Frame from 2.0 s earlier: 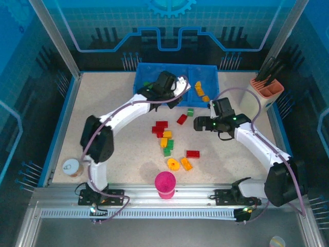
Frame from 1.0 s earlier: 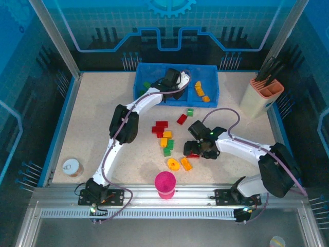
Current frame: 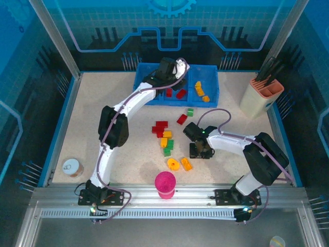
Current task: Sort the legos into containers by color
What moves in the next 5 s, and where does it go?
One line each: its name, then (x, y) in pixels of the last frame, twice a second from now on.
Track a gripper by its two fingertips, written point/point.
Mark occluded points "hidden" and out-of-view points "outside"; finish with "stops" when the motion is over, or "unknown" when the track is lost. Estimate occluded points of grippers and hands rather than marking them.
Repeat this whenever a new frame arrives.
robot's left gripper: (176, 74)/(183, 80) (162, 73)/(170, 80) (131, 101)/(145, 109) (128, 123)/(141, 127) (135, 127)/(149, 129) (151, 125)/(165, 128) (156, 121)/(170, 123) (156, 122)/(170, 125) (156, 123)/(169, 125) (157, 123)/(161, 123) (167, 103)/(171, 104)
robot's right gripper: (194, 156)/(202, 156) (192, 149)/(197, 148) (174, 105)/(178, 103) (171, 93)/(175, 91) (172, 93)/(179, 91) (171, 90)/(179, 88) (182, 87)/(191, 85) (185, 91)/(194, 89) (187, 91)/(196, 90) (188, 91)/(197, 90) (190, 92)/(200, 91)

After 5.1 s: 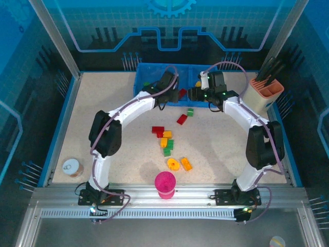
red rectangular lego brick: (182, 119) (182, 119) (182, 119) (182, 119) (182, 119) (185, 119) (186, 120) hidden hidden hidden (175, 93)
robot's left gripper: (171, 94)/(175, 95) (173, 87)/(176, 88) (171, 86)/(175, 87) (170, 84)/(180, 86) (171, 62)/(183, 67) (157, 65)/(171, 72) (115, 87)/(133, 92) (111, 104)/(129, 109) (117, 111)/(133, 114) (137, 113)/(152, 118) (165, 110)/(179, 116)
robot's right gripper: (190, 93)/(201, 92) (187, 97)/(198, 97) (177, 108)/(188, 108) (175, 115)/(187, 115) (177, 117)/(189, 118) (182, 120)/(188, 120) (184, 117)/(189, 116) (173, 82)/(178, 81) (169, 87)/(173, 85) (166, 89)/(176, 85) (176, 71)/(189, 66)

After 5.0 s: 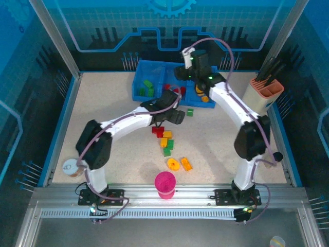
small green lego brick: (190, 112) hidden hidden hidden hidden hidden hidden hidden hidden hidden (154, 86)
robot's left gripper: (165, 110)/(180, 116) (182, 110)/(196, 115) (186, 109)/(199, 114) (187, 109)/(197, 112) (190, 110)/(195, 111) (188, 112)/(195, 114) (188, 113)/(193, 115) (173, 86)/(179, 87) (148, 69)/(154, 69) (146, 75)/(151, 75) (143, 76)/(153, 77)
robot's right gripper: (177, 70)/(190, 66) (199, 84)/(212, 82) (205, 87)/(217, 88) (206, 89)/(218, 91) (206, 89)/(218, 91) (207, 90)/(218, 93) (207, 91)/(219, 94) (206, 96)/(217, 98) (201, 99)/(213, 100) (198, 100)/(210, 100) (194, 100)/(206, 99)

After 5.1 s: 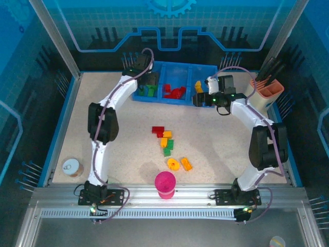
small green lego brick: (167, 152) (167, 152) (167, 152) (167, 152) hidden hidden hidden hidden hidden hidden (142, 85)
robot's left gripper: (144, 78)/(155, 79) (152, 114)/(165, 115) (151, 143)/(165, 143) (156, 150)/(169, 147) (161, 154)/(171, 152) (162, 154)/(167, 154) (144, 99)/(150, 98) (148, 75)/(153, 75) (147, 80)/(152, 79) (149, 73)/(160, 76) (154, 120)/(166, 122)

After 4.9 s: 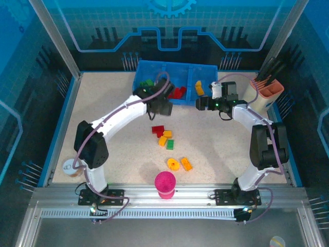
robot's left gripper: (154, 107)/(166, 110) (154, 143)/(166, 143) (162, 147)/(174, 146) (166, 146)/(177, 145) (169, 146)/(178, 146) (170, 148)/(176, 148) (169, 145)/(174, 146) (150, 96)/(156, 96) (150, 79)/(155, 79) (144, 76)/(151, 76) (144, 76)/(155, 75)
robot's right gripper: (197, 103)/(211, 102) (197, 103)/(210, 102) (199, 103)/(212, 102) (199, 102)/(212, 102) (199, 102)/(212, 101) (200, 102)/(213, 102) (199, 103)/(213, 102) (185, 110)/(199, 105) (178, 123)/(192, 114) (181, 156)/(196, 148) (183, 166)/(198, 158)

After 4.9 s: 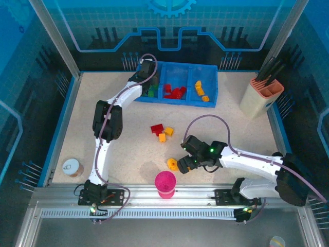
orange rectangular lego brick: (186, 164) hidden hidden hidden hidden (194, 93) hidden (195, 95) stops
robot's left gripper: (143, 77)/(154, 76) (138, 57)/(153, 56) (128, 66)/(145, 66) (116, 89)/(136, 95) (116, 106)/(135, 113) (117, 108)/(135, 115) (118, 106)/(137, 113) stops
robot's right gripper: (182, 166)/(197, 158) (183, 170)/(195, 161) (184, 168)/(189, 164) (196, 134)/(202, 132) (199, 89)/(205, 87) (194, 87)/(200, 85) (192, 91)/(203, 88) (167, 148)/(176, 137) (167, 165)/(174, 153) (169, 167)/(175, 157) (176, 151)/(182, 145)

